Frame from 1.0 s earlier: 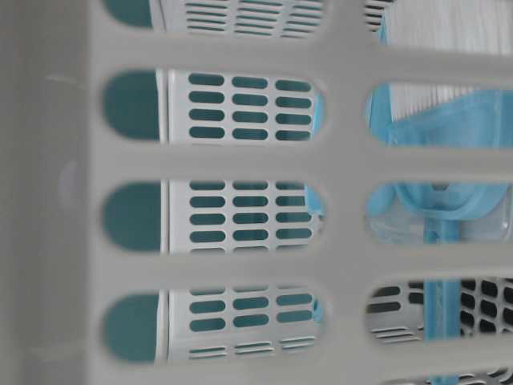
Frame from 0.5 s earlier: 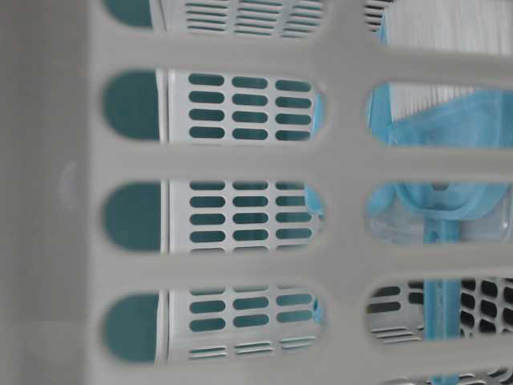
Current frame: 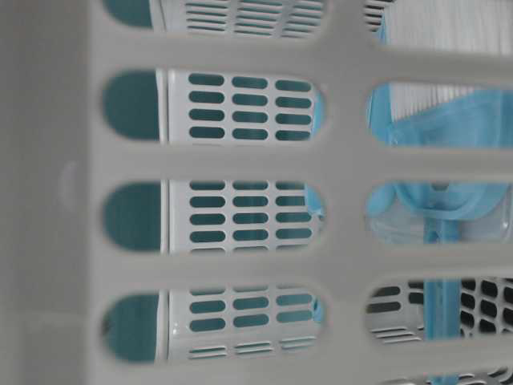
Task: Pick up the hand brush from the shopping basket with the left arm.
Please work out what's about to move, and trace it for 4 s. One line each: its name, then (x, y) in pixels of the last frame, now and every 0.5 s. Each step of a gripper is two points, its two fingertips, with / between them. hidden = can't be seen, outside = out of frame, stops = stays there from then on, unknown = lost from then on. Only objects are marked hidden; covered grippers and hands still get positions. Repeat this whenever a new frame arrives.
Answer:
blue hand brush with white bristles: (447, 152) (447, 152) (447, 152) (447, 152) (449, 151) (442, 155) (340, 161) hidden hidden
black robot gripper: (109, 325)/(104, 319) (239, 308)/(237, 295) (400, 297)/(394, 276) (495, 313)/(491, 299) (505, 304)/(502, 296) (497, 315)/(496, 305) (382, 322)/(380, 309) (184, 315)/(182, 305) (128, 313)/(126, 303)

